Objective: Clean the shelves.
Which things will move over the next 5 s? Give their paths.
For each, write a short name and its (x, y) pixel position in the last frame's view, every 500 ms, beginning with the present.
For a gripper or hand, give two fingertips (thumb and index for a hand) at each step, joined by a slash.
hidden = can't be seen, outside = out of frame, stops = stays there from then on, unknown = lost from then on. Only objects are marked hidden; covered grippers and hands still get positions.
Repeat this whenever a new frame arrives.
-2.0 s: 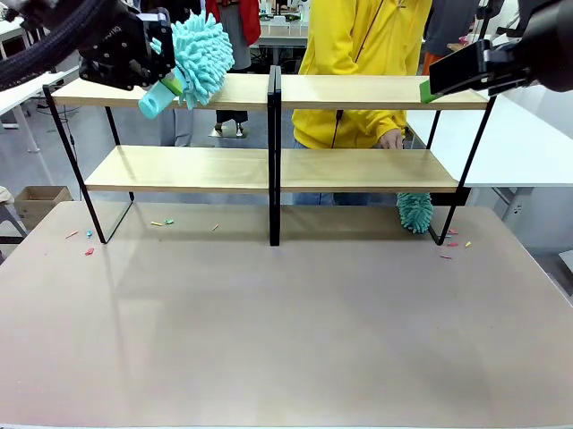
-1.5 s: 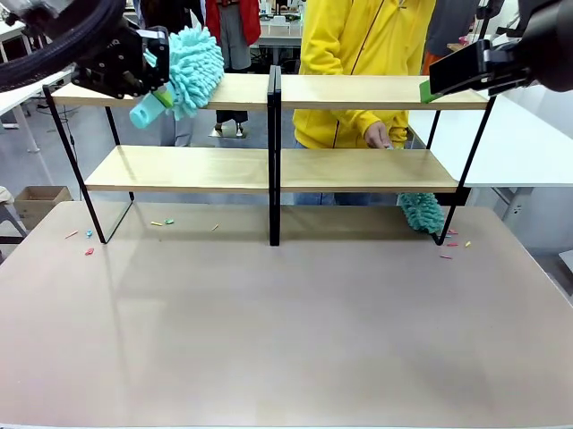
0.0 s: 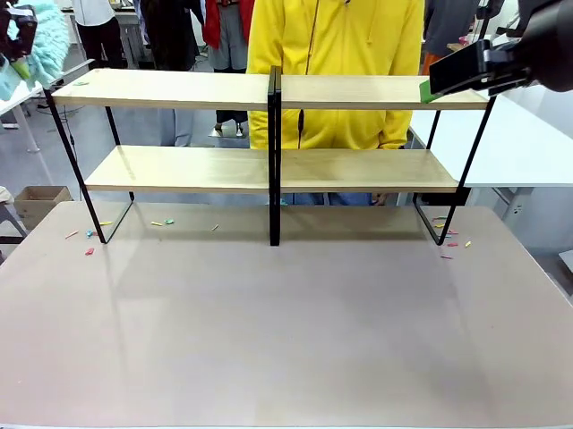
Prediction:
turquoise microfiber duster: (31, 49) hidden hidden hidden hidden (64, 24) (73, 46) (76, 68) (56, 62) (37, 42) (56, 41)
turquoise microfiber duster: (285, 195) hidden hidden (260, 184) (255, 166) (247, 183) (199, 192) (159, 192) (172, 191) (213, 186) (243, 177)
mint green paper scrap: (81, 84) (81, 84) (81, 84) (81, 84) (81, 84) (81, 84) hidden hidden hidden (56, 248) (56, 248)
yellow paper scrap: (157, 223) (157, 223) (157, 223) (157, 223) (157, 223) (157, 223) hidden hidden hidden (107, 222) (107, 222)
green paper scrap: (169, 222) (169, 222) (169, 222) (169, 222) (169, 222) (169, 222) hidden hidden hidden (103, 221) (103, 221)
thin pale yellow paper scrap: (215, 227) (215, 227) (215, 227) (215, 227) (215, 227) (215, 227) hidden hidden hidden (114, 221) (114, 221)
hand on the left: (280, 181)/(275, 190) (270, 193)/(264, 198) (261, 195)/(254, 199) (255, 161)/(250, 168) (250, 133)/(244, 140) (251, 140)/(243, 144) (224, 146)/(214, 147) (195, 146)/(184, 147) (201, 147)/(190, 149) (229, 149)/(219, 151) (255, 166)/(248, 170)
hand on the right: (374, 198)/(377, 205) (373, 200)/(378, 207) (370, 200)/(376, 207) (359, 197)/(363, 203) (364, 187)/(367, 195) (365, 183)/(368, 191) (364, 183)/(367, 191) (364, 183)/(367, 191) (363, 184)/(367, 192) (362, 185)/(366, 193) (360, 192)/(363, 199)
robot's left gripper: (38, 73)/(29, 75) (29, 20)/(22, 24) outside outside outside outside (50, 70)/(44, 70) (60, 103)/(54, 102) outside (7, 67)/outside (24, 34)/(20, 36)

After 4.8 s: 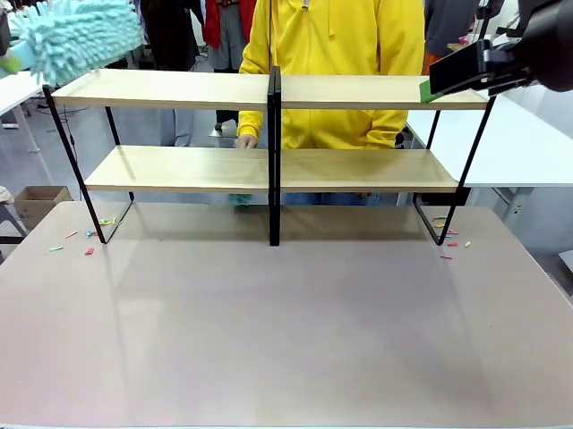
turquoise microfiber duster: (56, 41) hidden hidden hidden hidden hidden (60, 122) (90, 221) (106, 232) (120, 246) (131, 263)
turquoise microfiber duster: (243, 177) hidden hidden hidden hidden hidden hidden (304, 190) (301, 190) (297, 190) (295, 190)
hand on the left: (251, 149)/(243, 154) (262, 191)/(256, 195) (263, 200)/(257, 204) (260, 199)/(252, 205) (261, 198)/(256, 204) (262, 198)/(256, 204) (268, 193)/(263, 199) (290, 186)/(285, 196) (299, 180)/(293, 190) (295, 179)/(290, 190) (294, 182)/(290, 194)
hand on the right: (361, 189)/(364, 197) (359, 196)/(361, 203) (364, 198)/(367, 205) (369, 198)/(372, 206) (361, 198)/(364, 205) (360, 197)/(363, 204) (364, 190)/(367, 198) (377, 182)/(381, 190) (387, 181)/(391, 190) (386, 186)/(389, 194) (384, 189)/(387, 196)
robot's left gripper: (29, 66)/(22, 66) outside outside outside outside outside outside outside/(1, 219) (17, 230)/(19, 233) (68, 256)/(69, 257) (68, 256)/(72, 259)
robot's right gripper: (498, 90)/(436, 91) (498, 90)/(436, 91) (498, 90)/(436, 91) (498, 90)/(436, 91) (498, 90)/(436, 91) (496, 93)/(435, 94) (498, 179)/(460, 147) (556, 263)/(539, 206) (552, 261)/(533, 206) (559, 262)/(540, 205) (559, 262)/(540, 206)

